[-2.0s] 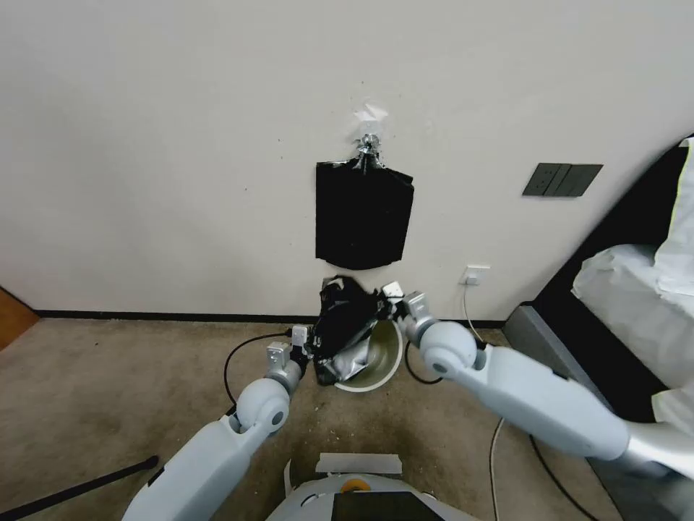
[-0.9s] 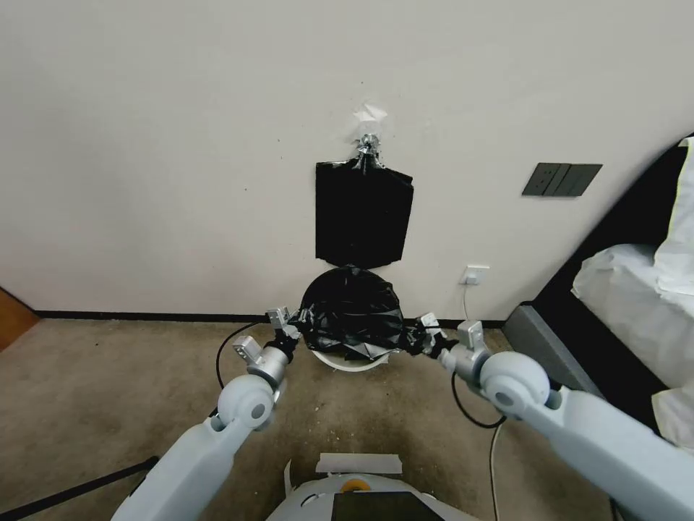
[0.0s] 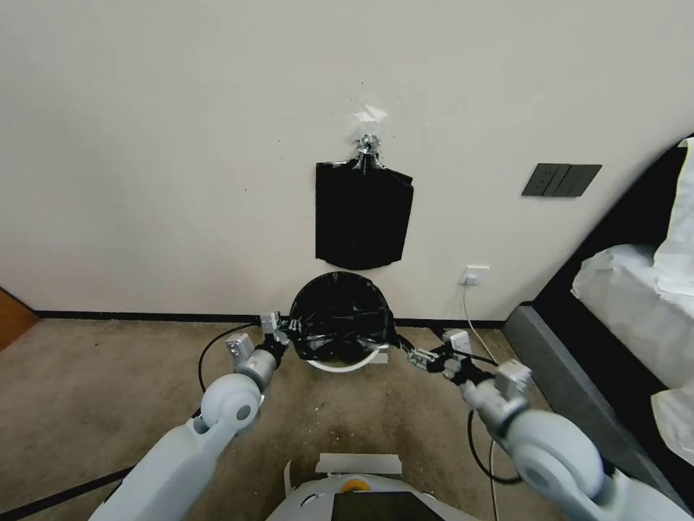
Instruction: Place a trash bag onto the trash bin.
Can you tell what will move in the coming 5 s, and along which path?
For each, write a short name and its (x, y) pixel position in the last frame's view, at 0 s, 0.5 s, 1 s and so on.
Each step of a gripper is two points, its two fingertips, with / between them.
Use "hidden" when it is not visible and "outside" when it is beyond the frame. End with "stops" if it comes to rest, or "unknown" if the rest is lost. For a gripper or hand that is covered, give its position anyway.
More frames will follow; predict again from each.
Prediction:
black trash bag: (342, 318) (348, 333) (353, 342) (356, 343) (356, 342) (354, 342) (355, 345) (352, 340) (348, 336) (358, 342) (363, 347)
white round trash bin: (342, 326) (347, 340) (352, 349) (355, 351) (355, 346) (353, 340) (354, 343) (351, 342) (348, 338) (358, 344) (363, 348)
robot's left gripper: (303, 313)/(304, 313) (308, 323)/(309, 323) (314, 327)/(315, 327) (317, 328)/(317, 328) (315, 327)/(316, 327) (313, 330)/(313, 329) (314, 337)/(314, 337) (312, 337)/(312, 337) (307, 327)/(307, 327) (319, 327)/(319, 327) (324, 330)/(324, 330)
robot's right gripper: (428, 326)/(397, 337) (386, 346)/(356, 376) (371, 354)/(349, 378) (367, 362)/(360, 371) (355, 381)/(355, 381) (358, 406)/(358, 406) (374, 396)/(374, 396) (376, 391)/(372, 400) (382, 387)/(363, 414) (372, 351)/(367, 352) (351, 347)/(351, 347)

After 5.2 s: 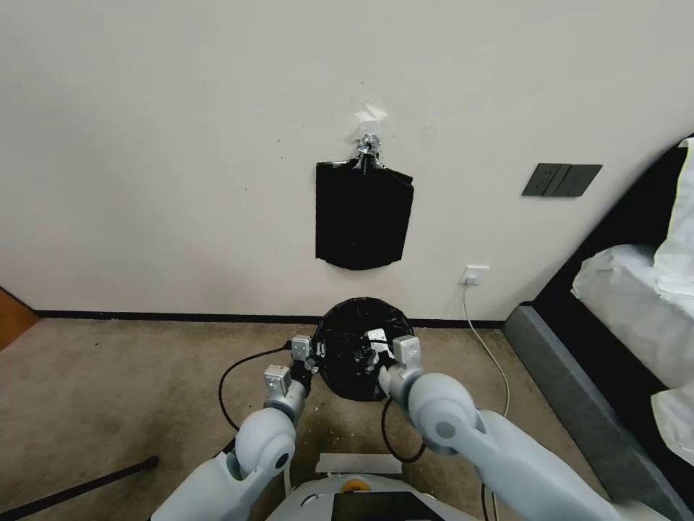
black trash bag: (364, 348) (367, 352) (369, 356) (371, 358) (371, 363) (372, 364) (374, 366) (376, 368) (378, 373) stops
white round trash bin: (364, 349) (367, 353) (369, 356) (371, 359) (371, 363) (372, 365) (374, 367) (375, 369) (377, 373) stops
robot's left gripper: (324, 331)/(325, 331) (328, 336)/(328, 336) (330, 337)/(330, 337) (331, 338)/(331, 338) (330, 342)/(330, 342) (330, 343)/(331, 343) (332, 343)/(332, 343) (333, 346)/(334, 346) stops
robot's right gripper: (351, 345)/(351, 346) (359, 345)/(359, 345) (365, 347)/(365, 347) (363, 351)/(363, 351) (363, 352)/(362, 352) (363, 353)/(363, 353) (365, 354)/(365, 354) stops

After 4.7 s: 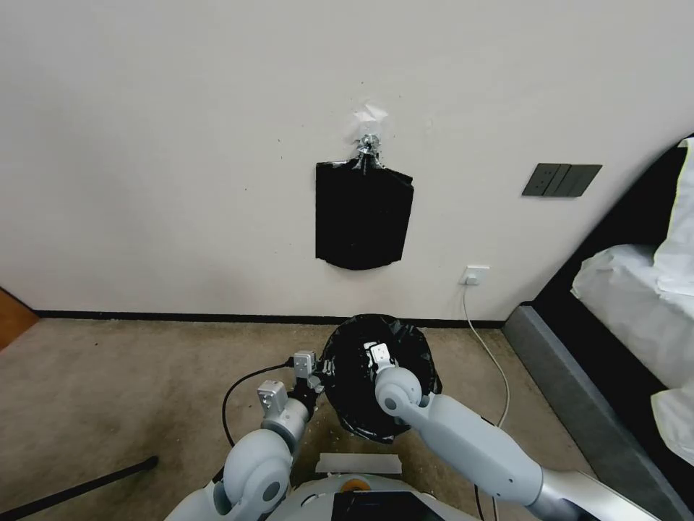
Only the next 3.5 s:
black trash bag: (380, 377) (381, 378) (378, 373) (370, 381) (360, 384) (354, 380) stops
white round trash bin: (378, 377) (380, 378) (377, 373) (369, 380) (360, 383) (354, 380) stops
robot's left gripper: (335, 348)/(335, 348) (337, 348)/(337, 348) (333, 348)/(333, 348) (330, 355)/(331, 355) (325, 374)/(325, 374) (317, 371)/(317, 371) (306, 364)/(321, 361) (263, 342)/(298, 343)
robot's right gripper: (367, 357)/(367, 357) (366, 357)/(366, 357) (363, 357)/(363, 357) (376, 359)/(358, 366) (400, 364)/(366, 375) (399, 362)/(365, 374) (403, 364)/(370, 375) (447, 349)/(411, 353)

